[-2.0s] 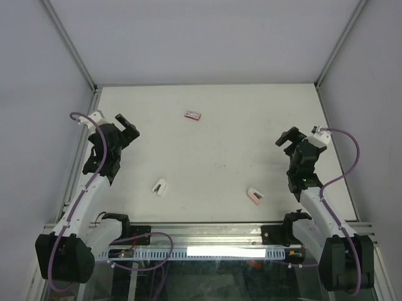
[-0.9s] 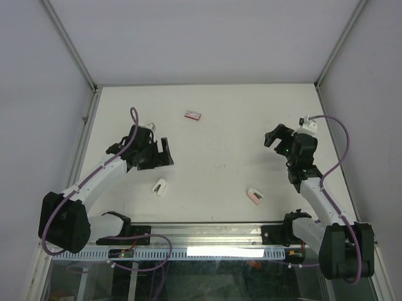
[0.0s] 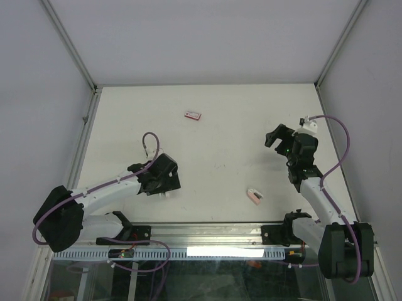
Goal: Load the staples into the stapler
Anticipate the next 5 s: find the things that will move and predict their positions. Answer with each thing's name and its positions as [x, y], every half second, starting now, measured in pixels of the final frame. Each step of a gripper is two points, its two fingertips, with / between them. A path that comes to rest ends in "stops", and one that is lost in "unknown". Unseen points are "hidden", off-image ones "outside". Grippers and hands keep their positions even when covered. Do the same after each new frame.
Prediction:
white stapler: [163, 189] [164, 188] hidden hidden [200, 162] [200, 162] [200, 162] [198, 159] [198, 166] [201, 177] [201, 178]
robot's left gripper: [158, 190]/[177, 186] [159, 189]/[171, 187] [158, 192]/[168, 189] [177, 180]/[181, 179] [201, 163]/[204, 162] [202, 165]/[205, 163] [204, 166]/[206, 163] [202, 164]/[204, 161] [200, 170]/[203, 167] [204, 177]/[207, 175] [202, 180]/[205, 179]
robot's right gripper: [268, 134]/[286, 141] [268, 134]/[286, 141] [267, 134]/[285, 141] [251, 131]/[267, 134] [218, 155]/[231, 155] [206, 176]/[218, 173] [201, 170]/[208, 167] [204, 167]/[204, 167] [207, 171]/[207, 171] [213, 165]/[219, 164] [205, 166]/[216, 167]

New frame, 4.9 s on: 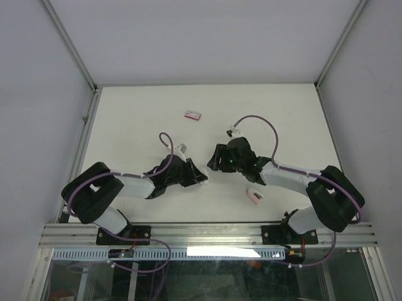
white stapler: [202, 177] [199, 181] [200, 179] [202, 157] [203, 163] [203, 167] [203, 167] [203, 167] [205, 171] [205, 178] [207, 179]
robot's left gripper: [203, 179]/[206, 178] [201, 181]/[204, 181] [201, 179]/[204, 179] [180, 160]/[194, 155] [159, 155]/[173, 148] [166, 152]/[181, 148] [198, 147]/[214, 146] [204, 154]/[219, 153] [202, 163]/[216, 163] [198, 177]/[212, 179] [202, 168]/[214, 176]
robot's right gripper: [208, 165]/[218, 165] [202, 169]/[210, 170] [199, 172]/[202, 173] [198, 152]/[202, 151] [201, 165]/[204, 162] [197, 163]/[210, 155] [222, 156]/[236, 154] [225, 159]/[239, 157] [227, 157]/[241, 156] [230, 156]/[245, 156] [233, 155]/[247, 155]

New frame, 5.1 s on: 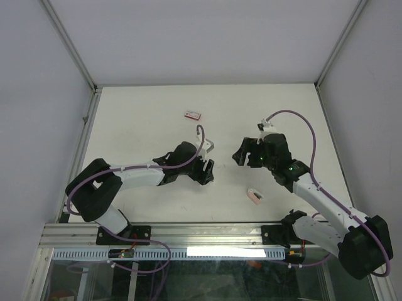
white stapler: [208, 179] hidden hidden hidden [222, 177] [218, 177] [218, 177] [218, 178] [217, 176] [217, 171] hidden
robot's left gripper: [203, 170]/[213, 178] [205, 172]/[215, 181] [207, 174]/[214, 180] [209, 176]/[212, 179] [223, 175]/[226, 180] [219, 176]/[221, 180] [219, 176]/[222, 180] [219, 176]/[221, 181] [217, 176]/[220, 180] [212, 166]/[227, 185] [202, 152]/[221, 154]
robot's right gripper: [234, 156]/[248, 156] [235, 157]/[249, 157] [232, 159]/[245, 160] [231, 160]/[244, 161] [230, 168]/[238, 171] [229, 175]/[232, 177] [227, 176]/[229, 177] [223, 180]/[224, 180] [221, 179]/[221, 179] [224, 170]/[224, 170] [227, 163]/[227, 163]

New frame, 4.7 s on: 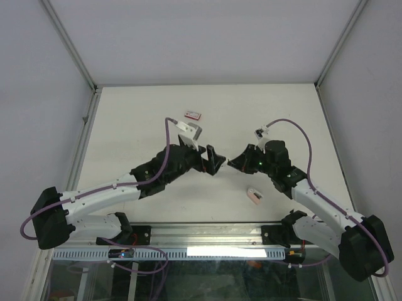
white stapler: [222, 164] hidden hidden hidden [216, 167] [215, 167] [214, 167] [210, 167] [203, 166] [205, 165] [209, 165]
robot's left gripper: [205, 149]/[225, 157] [202, 164]/[221, 163] [202, 168]/[221, 166] [205, 165]/[219, 163] [206, 167]/[216, 165] [206, 167]/[215, 166] [195, 172]/[204, 171] [185, 168]/[196, 165] [172, 161]/[185, 156] [170, 161]/[185, 156] [174, 164]/[188, 160]
robot's right gripper: [229, 163]/[229, 163] [223, 166]/[223, 166] [222, 164]/[222, 164] [221, 166]/[221, 166] [220, 166]/[220, 166] [220, 168]/[220, 168] [227, 165]/[227, 165] [223, 166]/[223, 166] [212, 163]/[213, 163] [217, 163]/[222, 165] [222, 164]/[222, 164]

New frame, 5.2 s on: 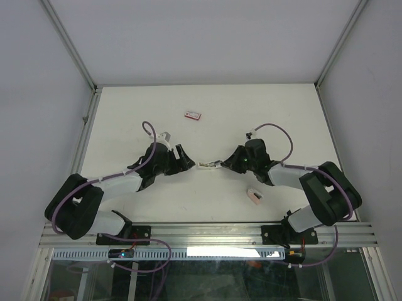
white stapler: [210, 165] [212, 165] [214, 165] [205, 157] [202, 154] hidden [202, 154] stops
robot's left gripper: [180, 167]/[194, 163] [193, 164]/[203, 161] [202, 163]/[204, 162] [195, 157]/[197, 156] [185, 155]/[199, 151] [203, 141]/[219, 152] [242, 171]/[246, 191] [257, 177]/[258, 198] [255, 191]/[254, 210] [254, 194]/[254, 208] [256, 196]/[256, 208]
robot's right gripper: [223, 164]/[223, 164] [224, 165]/[224, 165] [225, 167]/[227, 168] [232, 162]/[238, 165] [238, 164]/[247, 167] [246, 153]/[261, 157] [253, 149]/[270, 152] stops

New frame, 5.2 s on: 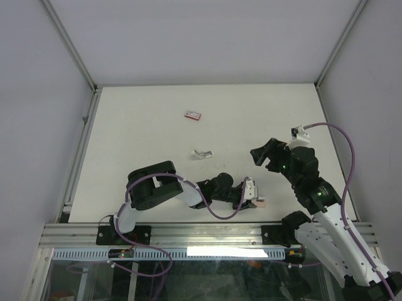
pink stapler: [258, 202] [238, 194] [216, 183] [214, 184] [214, 185] [214, 186] [214, 187] [215, 186] [215, 184] stops
robot's left gripper: [256, 198]/[257, 206] [238, 187]/[241, 192] [212, 187]/[216, 189] [211, 185]/[214, 186] [212, 184]/[214, 186] [200, 162]/[209, 176] [209, 176]/[218, 195] [214, 180]/[218, 190] [215, 183]/[217, 188] stops
robot's right gripper: [252, 151]/[268, 154] [242, 154]/[257, 156] [225, 165]/[236, 165] [218, 181]/[221, 179] [216, 184]/[217, 183] [217, 183]/[219, 183] [219, 185]/[221, 186] [219, 186]/[221, 187] [222, 175]/[229, 177] [222, 179]/[225, 180] [220, 181]/[221, 181]

